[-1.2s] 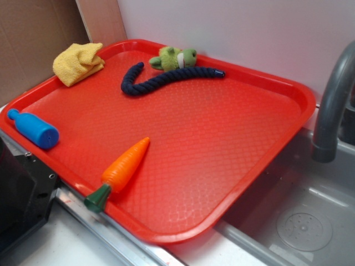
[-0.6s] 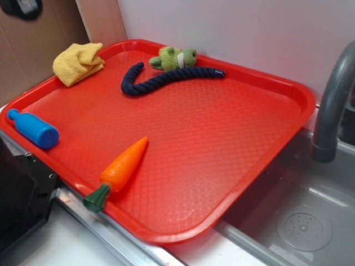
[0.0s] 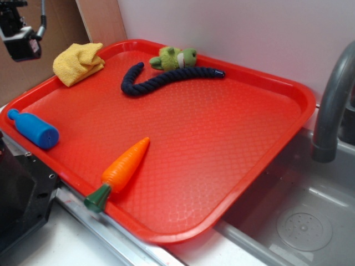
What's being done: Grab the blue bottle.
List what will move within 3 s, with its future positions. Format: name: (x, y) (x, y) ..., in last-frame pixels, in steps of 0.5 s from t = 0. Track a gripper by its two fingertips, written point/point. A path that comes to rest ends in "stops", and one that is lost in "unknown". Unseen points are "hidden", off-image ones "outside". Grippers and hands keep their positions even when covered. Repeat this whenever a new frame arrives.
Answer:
blue plastic bottle: (35, 130) (35, 130) (42, 124) (51, 122) (58, 94) (67, 40) (87, 0)
black robot gripper: (0, 63)/(21, 59) (0, 70)/(24, 65) (16, 110)/(50, 107) (35, 131)/(65, 134) (37, 99)/(64, 110) (45, 43)/(73, 56) (69, 2)/(98, 10)

